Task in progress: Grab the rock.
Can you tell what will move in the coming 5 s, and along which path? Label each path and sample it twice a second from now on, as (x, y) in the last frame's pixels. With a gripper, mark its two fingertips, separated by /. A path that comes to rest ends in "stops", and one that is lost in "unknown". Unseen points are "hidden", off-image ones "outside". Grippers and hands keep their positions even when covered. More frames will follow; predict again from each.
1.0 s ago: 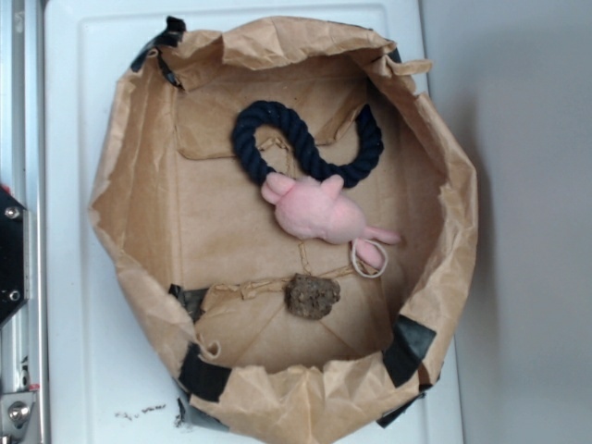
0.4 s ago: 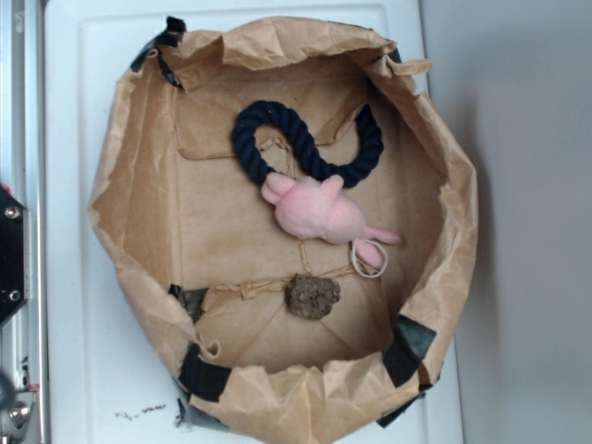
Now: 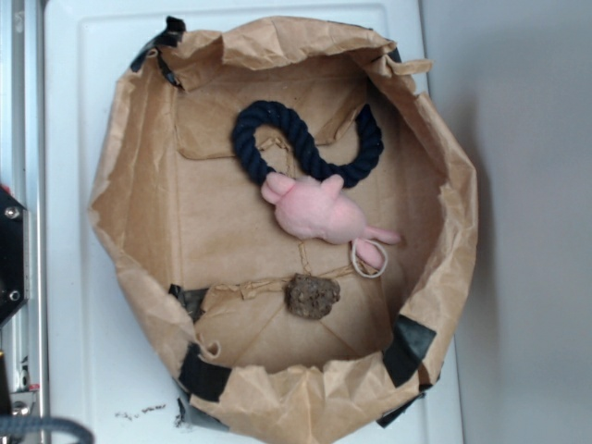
black robot gripper: outside outside outside (102, 268)/(120, 407) (197, 274)/(207, 407) (262, 239)/(283, 362) (276, 251)/(298, 344) (299, 267)/(310, 339) (326, 264)/(340, 335) (296, 229)/(347, 316) (266, 194)/(353, 298)

